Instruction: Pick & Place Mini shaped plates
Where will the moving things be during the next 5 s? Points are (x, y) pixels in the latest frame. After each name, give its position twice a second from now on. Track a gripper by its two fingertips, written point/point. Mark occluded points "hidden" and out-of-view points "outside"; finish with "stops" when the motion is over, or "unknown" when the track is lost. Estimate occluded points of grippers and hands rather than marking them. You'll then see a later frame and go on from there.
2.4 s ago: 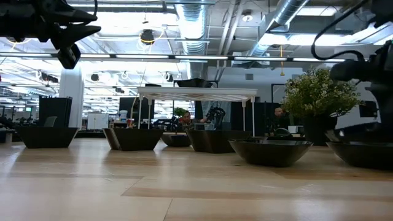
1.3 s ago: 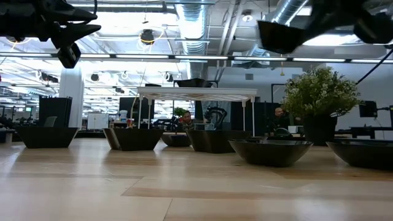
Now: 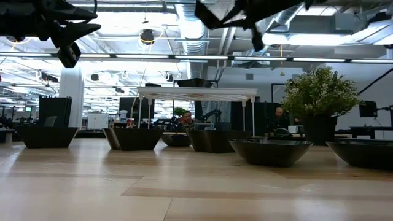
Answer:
small black square plate: (208, 15) (188, 21) (174, 28) (183, 40) (190, 50) (192, 52) (193, 52) (194, 58) (194, 65) (195, 68) (195, 70)
robot's right gripper: (216, 24)/(216, 24) (192, 27)/(192, 27) (185, 33)/(185, 33) (195, 45)/(195, 45) (202, 53)/(202, 53) (203, 54)/(203, 54) (202, 54)/(202, 54) (205, 56)/(205, 56) (203, 63)/(203, 63) (203, 72)/(203, 72) (204, 72)/(204, 72)

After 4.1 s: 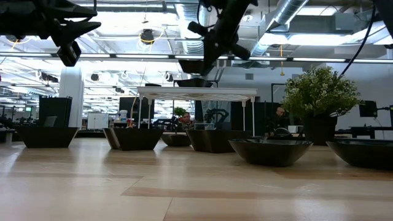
small black square plate: (195, 67) (195, 69) (195, 70) (195, 73) (194, 77) (193, 80) (192, 83) stops
robot's right gripper: (204, 68)/(204, 68) (204, 72)/(204, 72) (203, 71)/(203, 71) (203, 75)/(203, 75) (201, 76)/(201, 76) (200, 75)/(203, 77) (198, 69)/(202, 71) (199, 28)/(202, 30) (219, 15)/(220, 16) (229, 12)/(229, 12) (241, 17)/(241, 18)

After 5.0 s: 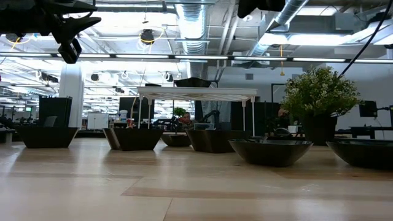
robot's right gripper: (241, 17)/(241, 18) (235, 43)/(238, 46) (236, 73)/(240, 76) (241, 108)/(246, 110) (235, 129)/(241, 131) (230, 133)/(235, 135) (231, 134)/(232, 134) (232, 134)/(232, 134) (239, 135)/(239, 135) stops

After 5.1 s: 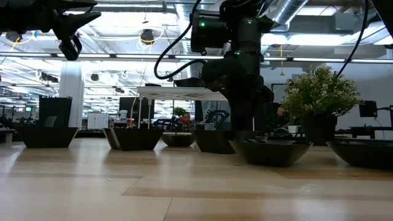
small black square plate: (225, 142) (225, 142) (225, 142) (226, 142) (226, 142) (224, 142) (226, 142) (227, 134) (224, 113) (220, 87) (216, 40)
robot's right gripper: (237, 134)/(239, 134) (236, 134)/(240, 135) (233, 134)/(236, 135) (231, 134)/(235, 135) (233, 134)/(236, 135) (228, 134)/(232, 134) (236, 145)/(240, 145) (236, 141)/(238, 142) (236, 137)/(237, 137) (229, 75)/(229, 75) (228, 23)/(228, 23)

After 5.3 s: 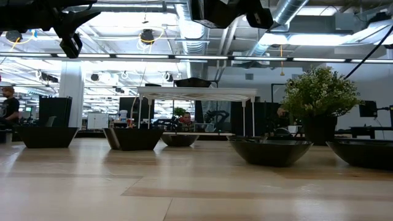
small black square plate: (214, 12) (209, 11) (201, 14) (201, 19) (193, 38) (194, 59) (194, 67) (193, 71) (193, 74) (193, 79) (193, 83)
robot's right gripper: (225, 18)/(225, 18) (217, 18)/(217, 18) (210, 21)/(210, 21) (207, 25)/(207, 25) (199, 43)/(199, 43) (203, 62)/(203, 62) (200, 66)/(200, 66) (198, 70)/(198, 70) (198, 75)/(198, 75) stops

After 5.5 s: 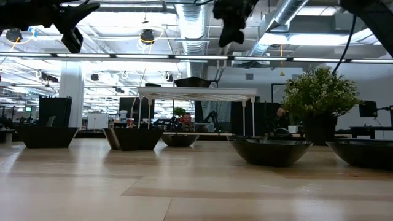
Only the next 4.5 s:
robot's left gripper: (101, 16)/(97, 8) (101, 16)/(97, 8) (101, 15)/(97, 7) (106, 22)/(102, 14) (126, 16)/(124, 8) (141, 40)/(141, 33) (117, 84)/(121, 79) (100, 107)/(104, 103) (55, 119)/(61, 118) (56, 119)/(62, 118)
robot's right gripper: (220, 44)/(220, 46) (229, 34)/(229, 35) (221, 54)/(221, 55) (241, 56)/(241, 56) (263, 36)/(263, 37) (288, 24)/(288, 25) (317, 10)/(317, 11) (317, 21)/(317, 22) stops

